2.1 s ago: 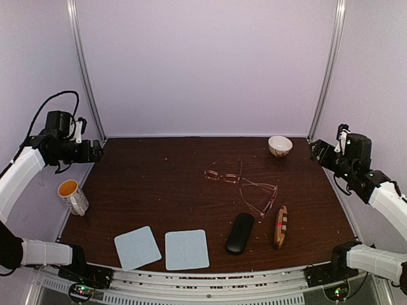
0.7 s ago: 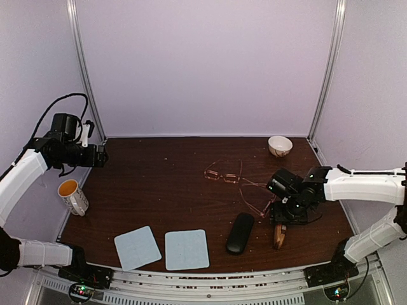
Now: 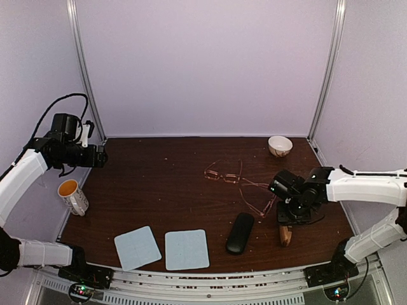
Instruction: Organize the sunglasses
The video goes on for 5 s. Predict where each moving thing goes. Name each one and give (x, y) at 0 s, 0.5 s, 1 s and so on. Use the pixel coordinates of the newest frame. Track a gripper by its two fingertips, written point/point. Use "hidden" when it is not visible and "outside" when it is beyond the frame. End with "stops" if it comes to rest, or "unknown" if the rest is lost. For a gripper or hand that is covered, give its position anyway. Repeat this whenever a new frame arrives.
brown plaid glasses case: (285, 225) (282, 179) (240, 146) (214, 131) (204, 128) (201, 124) (203, 120) (199, 122) (199, 130) (198, 140) (193, 144)
left gripper: (107, 158)/(107, 156) (111, 158)/(111, 156) (138, 152)/(137, 150) (169, 155)/(168, 153) (192, 163)/(189, 159) (193, 162)/(189, 152) (195, 162)/(189, 149) (197, 151)/(192, 144) (198, 152)/(194, 149) (196, 160)/(193, 157) (191, 163)/(187, 159)
right gripper: (280, 224)/(290, 222) (277, 176)/(280, 173) (238, 144)/(242, 143) (216, 130)/(221, 131) (207, 127)/(211, 129) (203, 123)/(208, 125) (205, 119)/(209, 121) (202, 122)/(206, 124) (200, 129)/(205, 131) (207, 140)/(212, 143) (211, 149)/(215, 150)

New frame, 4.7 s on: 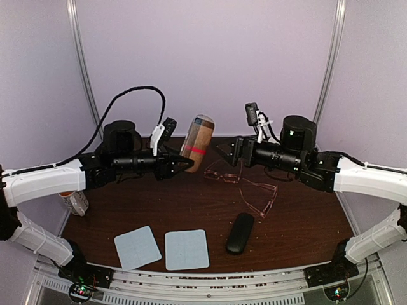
brown plaid glasses case: (196, 144) (190, 145) (192, 149) (193, 151) (194, 156) (196, 160) (212, 160) (224, 162) (217, 167) (212, 168) (211, 169)
left gripper: (194, 163)/(191, 159) (188, 163)/(184, 159) (191, 168)/(186, 163) (191, 168)/(187, 164) (193, 169)/(187, 164) (195, 170)/(187, 163) (195, 174)/(184, 159) (196, 179)/(183, 158) (196, 175)/(186, 156) (202, 177)/(195, 160) (206, 178)/(201, 161)
right gripper: (212, 145)/(218, 149) (209, 151)/(214, 151) (198, 147)/(202, 144) (189, 146)/(196, 143) (189, 149)/(197, 146) (189, 152)/(198, 150) (205, 155)/(214, 152) (219, 158)/(227, 155) (212, 164)/(222, 157) (207, 167)/(218, 156) (206, 167)/(217, 156)

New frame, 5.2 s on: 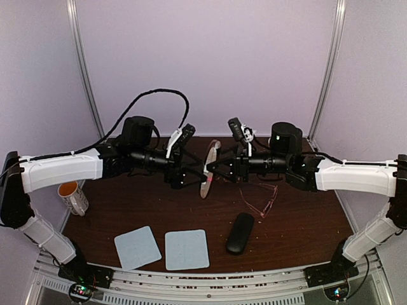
brown plaid glasses case: (211, 169) (211, 168) (211, 168) (211, 168) (211, 169) (212, 173) (207, 184) (205, 183) (204, 179) stops
left gripper: (207, 178)/(203, 162) (207, 177)/(203, 166) (207, 176)/(203, 169) (206, 175)/(203, 171) (203, 174)/(201, 171) (200, 174)/(199, 171) (192, 170)/(191, 168) (189, 174)/(181, 162) (191, 185)/(187, 167) (199, 188)/(195, 170) (203, 188)/(198, 172)
right gripper: (206, 167)/(217, 156) (206, 167)/(217, 156) (207, 166)/(217, 156) (207, 166)/(217, 156) (208, 166)/(218, 158) (209, 170)/(219, 163) (204, 180)/(214, 171) (202, 181)/(212, 169) (201, 176)/(211, 165) stops

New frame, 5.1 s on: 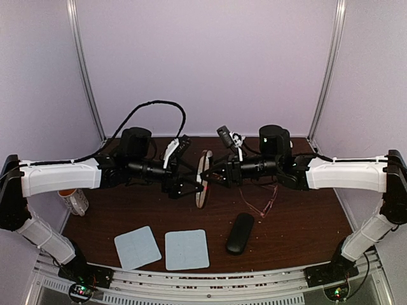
brown plaid glasses case: (204, 179) (204, 180) (203, 179) (202, 179) (202, 179) (200, 181) (196, 183) (193, 181) (188, 182) (184, 182) (182, 180)
left gripper: (203, 187)/(198, 173) (203, 188)/(198, 174) (202, 187)/(198, 173) (199, 187)/(195, 173) (197, 186)/(192, 174) (194, 187)/(189, 176) (190, 187)/(183, 178) (187, 185)/(180, 176) (184, 185)/(177, 175) (183, 183)/(177, 176) (183, 180)/(177, 176)
right gripper: (200, 176)/(211, 165) (201, 176)/(211, 165) (201, 175)/(211, 165) (201, 175)/(211, 165) (201, 175)/(211, 165) (202, 178)/(211, 168) (200, 182)/(209, 173) (199, 180)/(207, 171) (194, 180)/(203, 171) (190, 179)/(198, 171) (187, 178)/(196, 169)

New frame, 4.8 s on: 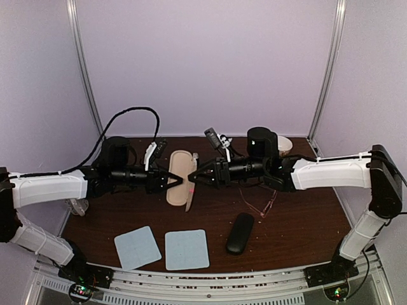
brown plaid glasses case: (182, 180) (181, 180) (175, 180) (171, 180) (169, 179) (167, 179) (165, 178) (162, 178) (161, 179) stops
black glasses case: (240, 233) (240, 233) (240, 233) (240, 233) (238, 233) (222, 225) (204, 213) (193, 209) (185, 207) stops
left gripper: (183, 180)/(177, 176) (182, 179)/(177, 175) (174, 179)/(170, 175) (169, 178)/(165, 175) (167, 177)/(163, 174) (165, 177)/(161, 174) (163, 176)/(159, 173) (160, 177)/(157, 174) (159, 178)/(155, 174) stops
right gripper: (188, 177)/(196, 169) (185, 180)/(195, 170) (213, 183)/(220, 177) (239, 211)/(237, 202) (241, 233)/(237, 220) (226, 226)/(223, 212) (208, 211)/(208, 198) (193, 205)/(195, 195) (194, 203)/(194, 193) (205, 215)/(202, 203) (195, 222)/(189, 207)

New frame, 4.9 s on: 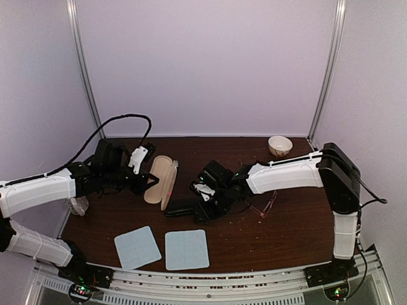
brown plaid glasses case: (162, 182) (162, 182) (157, 179) (159, 180) (168, 183) (181, 186) (182, 192) (181, 196) (179, 199) stops
black glasses case: (185, 207) (183, 207) (171, 197) (168, 193) stops
left gripper: (160, 180)/(156, 177) (160, 181)/(156, 178) (156, 178)/(152, 174) (157, 179)/(153, 176) (164, 182)/(161, 180) (176, 184)/(173, 182) (178, 190)/(175, 188) (178, 194)/(174, 192) (177, 198)/(174, 195) (176, 200)/(173, 196) (176, 198)/(170, 193)
right gripper: (196, 222)/(191, 207) (186, 220)/(179, 205) (176, 210)/(168, 195) (170, 204)/(165, 190) (193, 191)/(188, 180) (232, 180)/(227, 172) (234, 187)/(229, 180) (233, 187)/(228, 180) (232, 186)/(227, 180) (227, 188)/(222, 182) (218, 192)/(212, 186)

